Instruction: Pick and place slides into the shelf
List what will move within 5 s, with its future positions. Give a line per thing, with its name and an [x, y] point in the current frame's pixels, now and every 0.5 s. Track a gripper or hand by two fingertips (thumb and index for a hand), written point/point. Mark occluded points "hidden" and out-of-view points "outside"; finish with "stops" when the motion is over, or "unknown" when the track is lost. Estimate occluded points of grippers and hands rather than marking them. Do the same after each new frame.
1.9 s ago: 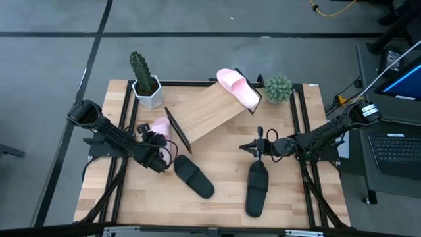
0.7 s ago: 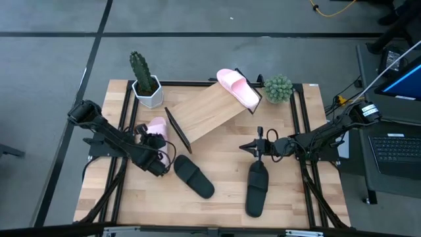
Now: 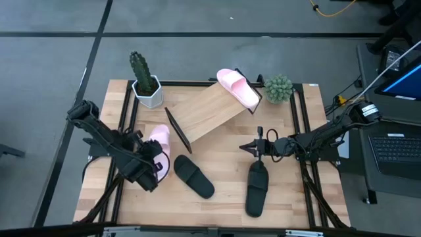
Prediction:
pink slide sandal: [159, 153] [160, 165] [165, 169] [176, 152] [184, 137] [192, 122] [195, 117] [198, 114] [199, 114] [199, 117] [200, 118]
robot's left gripper: [155, 144]/[155, 144] [156, 154]/[156, 154] [160, 157]/[160, 157] [169, 143]/[169, 143] [178, 124]/[178, 124] [186, 113]/[186, 113] [187, 105]/[187, 105] [192, 105]/[192, 105] [193, 106]/[193, 106] [194, 110]/[194, 110] [194, 113]/[194, 113]
robot's right gripper: [240, 148]/[240, 147] [240, 148]/[240, 147] [240, 148]/[240, 147] [240, 148]/[240, 147] [239, 147]/[239, 147] [235, 142]/[236, 142] [227, 134]/[227, 133] [222, 129]/[222, 127] [207, 119]/[208, 112] [198, 114]/[198, 109] [199, 112]/[199, 107]

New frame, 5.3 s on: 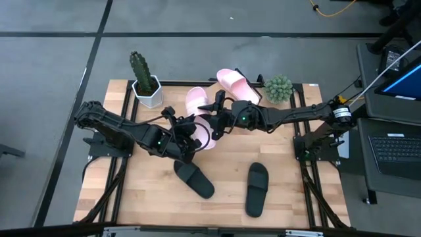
pink slide sandal: [200, 118] [200, 120] [204, 115] [214, 110] [223, 106] [222, 99] stops
human hand: outside outside outside outside outside [262, 231]/[255, 235] [259, 227]/[247, 233] [258, 224]/[244, 230] [260, 223]/[246, 229] stops
robot's left gripper: [195, 116]/[195, 116] [195, 119]/[195, 119] [191, 121]/[192, 122] [177, 129]/[177, 129] [173, 140]/[173, 140] stops
robot's right gripper: [199, 112]/[199, 107] [199, 111]/[199, 110] [203, 104]/[203, 103] [215, 105]/[215, 104] [220, 97]/[220, 96] [219, 90]/[219, 89] [217, 89]/[217, 88] [218, 90]/[218, 89] [220, 91]/[219, 90] stops

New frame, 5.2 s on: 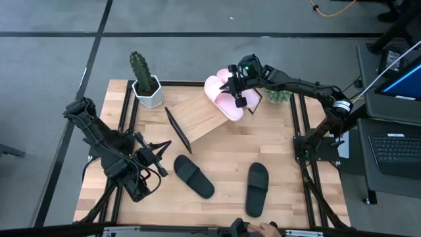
human hand: [262, 224]/[248, 226] [264, 223]/[250, 224] [265, 223]/[251, 223] [265, 227]/[251, 225] [270, 234]/[259, 231] outside outside outside outside outside outside
robot's left gripper: [171, 142]/[171, 142] [171, 142]/[171, 142] [171, 142]/[171, 142] [171, 142]/[171, 142] [171, 142]/[171, 142] [171, 142]/[171, 142] [171, 142]/[171, 142] [173, 145]/[173, 145] [172, 163]/[172, 163] [180, 178]/[180, 178] [188, 183]/[188, 183]
robot's right gripper: [221, 92]/[220, 89] [223, 89]/[222, 86] [223, 90]/[223, 84] [223, 91]/[222, 83] [228, 91]/[227, 83] [225, 95]/[224, 87] [236, 93]/[236, 93] [235, 127]/[235, 127] [238, 156]/[238, 156] [243, 176]/[243, 176] [250, 180]/[250, 180]

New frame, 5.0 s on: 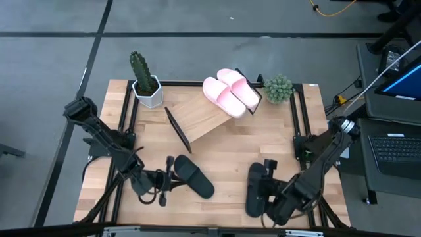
black slide sandal: [257, 190] [257, 190] [257, 190] [257, 190] [257, 190] [256, 188] [256, 187] [257, 186] [253, 186] [247, 176] [241, 153]
robot's right gripper: [250, 180]/[250, 180] [260, 191]/[260, 191] [260, 192]/[262, 185] [258, 194]/[260, 187] [259, 189]/[262, 182] [257, 187]/[260, 181] [257, 182]/[260, 178] [259, 180]/[259, 180] [254, 178]/[254, 178] [246, 170]/[246, 170] [240, 146]/[240, 146]

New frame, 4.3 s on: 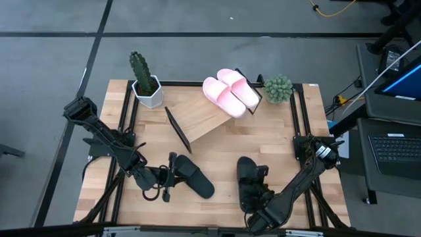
black slide sandal: [249, 185] [243, 162] [230, 140] [217, 132] [210, 122] [207, 114] stops
robot's right gripper: [248, 175]/[248, 175] [243, 156]/[243, 156] [230, 132]/[230, 131] [213, 121]/[213, 121] [206, 113]/[206, 113] [203, 104]/[203, 104] stops

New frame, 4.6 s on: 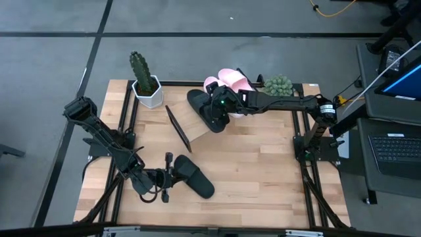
robot's left gripper: [189, 177]/[189, 177] [189, 177]/[189, 177] [187, 180]/[187, 180] [186, 182]/[186, 182] [186, 182]/[186, 182] [186, 182]/[186, 182] [186, 182]/[186, 182] [186, 182]/[186, 182] [186, 182]/[186, 182] [188, 178]/[188, 178] [195, 168]/[195, 168]
robot's right gripper: [205, 103]/[205, 103] [205, 103]/[205, 103] [205, 103]/[205, 103] [205, 105]/[205, 102] [205, 105]/[205, 102] [203, 105]/[203, 101] [205, 109]/[205, 106] [212, 129]/[212, 129] [222, 149]/[222, 149] [235, 155]/[235, 155] [244, 151]/[244, 151]

